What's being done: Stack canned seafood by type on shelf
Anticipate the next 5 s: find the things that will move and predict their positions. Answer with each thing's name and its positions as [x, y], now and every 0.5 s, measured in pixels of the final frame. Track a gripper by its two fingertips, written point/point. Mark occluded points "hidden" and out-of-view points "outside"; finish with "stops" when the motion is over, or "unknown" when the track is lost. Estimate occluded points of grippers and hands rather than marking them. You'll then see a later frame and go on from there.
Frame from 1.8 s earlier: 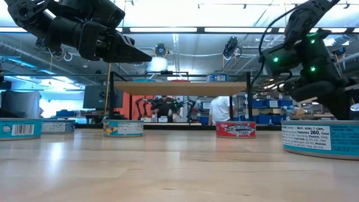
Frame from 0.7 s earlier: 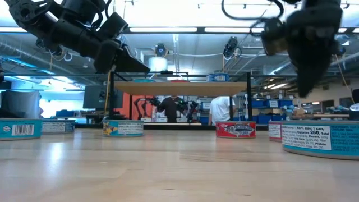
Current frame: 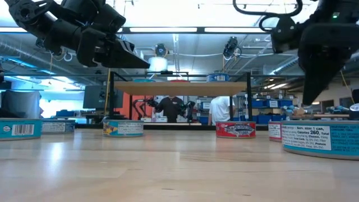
red tuna can: [291, 132] [291, 132] [291, 132] [291, 132] [274, 127] [230, 116] [191, 108] [170, 111] [162, 114] [171, 116] [173, 116]
robot's right gripper: [307, 105]/[306, 105] [292, 104]/[291, 105] [289, 116]/[290, 113] [281, 124]/[282, 120] [278, 125]/[279, 124] [258, 107]/[258, 107] [186, 65]/[186, 65] [169, 76]/[169, 76] [172, 84]/[172, 84] [183, 106]/[185, 111] [187, 99]/[191, 110]

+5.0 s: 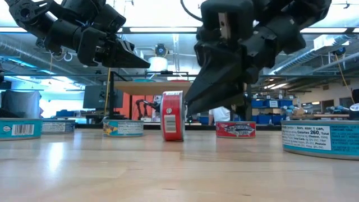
red tuna can: [173, 116] [173, 116] [172, 116] [171, 116] [167, 115] [169, 115] [169, 115] [169, 115] [169, 115] [169, 115] [171, 101]
robot's left gripper: [149, 65]/[149, 65] [147, 62]/[147, 62] [145, 61]/[145, 61] [143, 60]/[143, 60] [141, 60]/[141, 60] [143, 61]/[141, 61] [155, 61]/[149, 60] [166, 68]/[156, 66] [169, 82]/[156, 78] [172, 94]/[158, 94] [174, 96]/[161, 97]
robot's right gripper: [187, 99]/[191, 110] [197, 91]/[201, 97] [192, 93]/[192, 93] [183, 112]/[183, 113] [167, 96]/[167, 96] [184, 80]/[187, 83] [220, 92]/[222, 95] [236, 94]/[234, 97] [235, 94]/[233, 96] stops

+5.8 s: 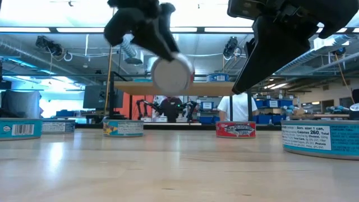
red tuna can: [173, 74] [176, 57] [177, 57] [178, 72] [178, 72] [179, 72] [179, 75] stops
robot's left gripper: [177, 55]/[172, 60] [171, 36]/[171, 40] [178, 46]/[179, 51] [179, 63]/[179, 70] [179, 64]/[179, 74] [180, 64]/[180, 74] [177, 66]/[178, 73] [179, 65]/[180, 72] [192, 58]/[192, 58] [182, 50]/[183, 51] [163, 35]/[163, 35]
robot's right gripper: [239, 90]/[236, 92] [244, 89]/[240, 92] [243, 90]/[239, 91] [242, 90]/[238, 91] [242, 90]/[238, 91] [242, 90]/[238, 91] [244, 91]/[239, 92] [246, 92]/[241, 93] [237, 92]/[236, 93] [225, 86]/[225, 86] [230, 96]/[230, 96]

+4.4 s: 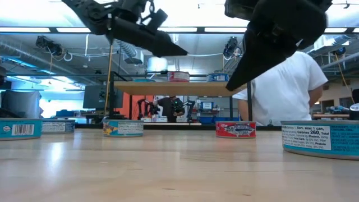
teal seafood can: [123, 128] [123, 128] [123, 128] [123, 128] [123, 128] [123, 128] [125, 128] [122, 115] [129, 84] [134, 78] [137, 101]
robot's left gripper: [187, 53]/[187, 53] [167, 41]/[167, 41] [141, 50]/[141, 50] [110, 70]/[109, 70] [112, 98]/[109, 99] [117, 118]/[111, 123] [115, 124]/[112, 128] [111, 115]/[111, 115] [115, 60]/[115, 60] [130, 39]/[130, 39] [132, 73]/[132, 73]
robot's right gripper: [229, 89]/[229, 89] [228, 94]/[228, 94] [257, 108]/[257, 107] [244, 111]/[244, 111] [232, 97]/[232, 97] [241, 82]/[241, 82] [241, 78]/[241, 78] [240, 77]/[240, 77] [235, 64]/[235, 64] [229, 56]/[229, 57] [227, 56]/[227, 56]

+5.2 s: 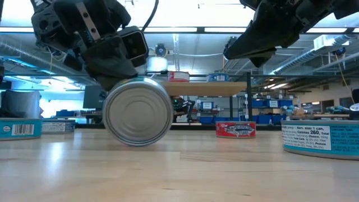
teal seafood can: [138, 112] [146, 112] [148, 111] [153, 112] [161, 113] [166, 113] [180, 113] [187, 113] [185, 113] [174, 101] [161, 71]
robot's left gripper: [135, 76]/[135, 76] [141, 82]/[141, 81] [145, 86]/[141, 78] [151, 90]/[147, 79] [156, 95]/[153, 88] [170, 75]/[165, 65] [165, 72]/[150, 61] [175, 80]/[159, 69] [184, 100]/[165, 93] [178, 104]/[167, 102] [155, 58]/[150, 60]

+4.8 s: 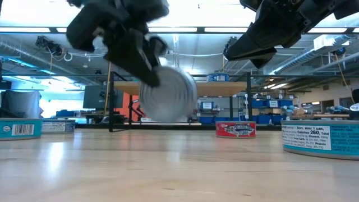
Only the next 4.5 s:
teal seafood can: [168, 94] [150, 36] [141, 54] [142, 69] [144, 71] [142, 72] [144, 71] [144, 73] [144, 74] [145, 76]
robot's left gripper: [164, 86]/[156, 86] [146, 32]/[146, 37] [140, 47]/[140, 53] [142, 63]/[141, 69] [142, 67]/[140, 75] [139, 68]/[137, 77] [140, 65]/[138, 72] [137, 69]/[136, 76] stops

